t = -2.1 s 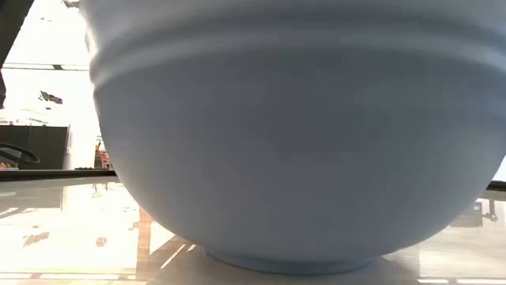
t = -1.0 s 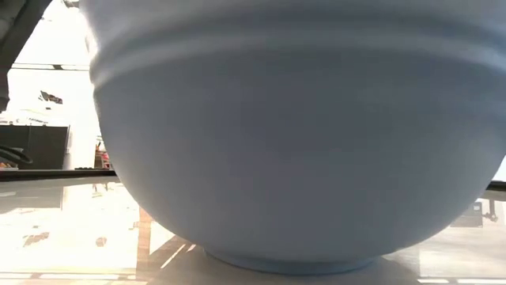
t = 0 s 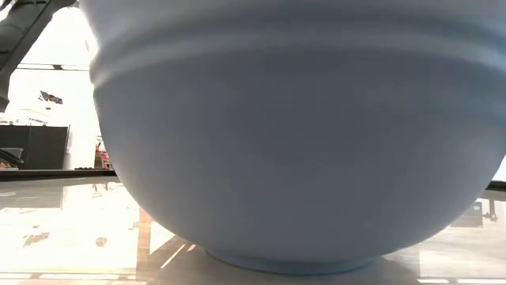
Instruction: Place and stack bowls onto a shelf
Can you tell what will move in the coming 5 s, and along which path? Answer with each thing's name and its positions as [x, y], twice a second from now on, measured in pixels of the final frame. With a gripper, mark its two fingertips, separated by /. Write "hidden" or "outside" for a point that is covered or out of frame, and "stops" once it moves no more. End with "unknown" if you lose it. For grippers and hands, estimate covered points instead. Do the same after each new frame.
light blue bowl: [302, 119] [302, 119] [306, 118] [312, 116] [318, 114] [324, 57] [332, 27] [330, 32] [317, 23] [303, 29] [289, 48]
left gripper: outside outside outside outside outside outside [273, 25]/[278, 21] [275, 35]/[281, 32] [274, 27]/[279, 24] [270, 30]/[275, 26] [263, 46]/[270, 41]

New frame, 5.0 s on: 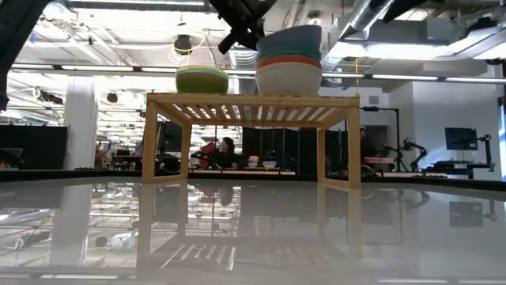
left gripper: [263, 46]/[270, 41] [256, 25]/[265, 16] outside outside [153, 33]/[151, 30] [134, 34]/[132, 31] [123, 60]/[122, 57] [128, 70]/[126, 66] stops
right gripper: outside outside outside outside [418, 2]/[420, 0] [430, 33]/[432, 29] [423, 25]/[425, 21] [407, 52]/[409, 49] [406, 64]/[408, 61] stops

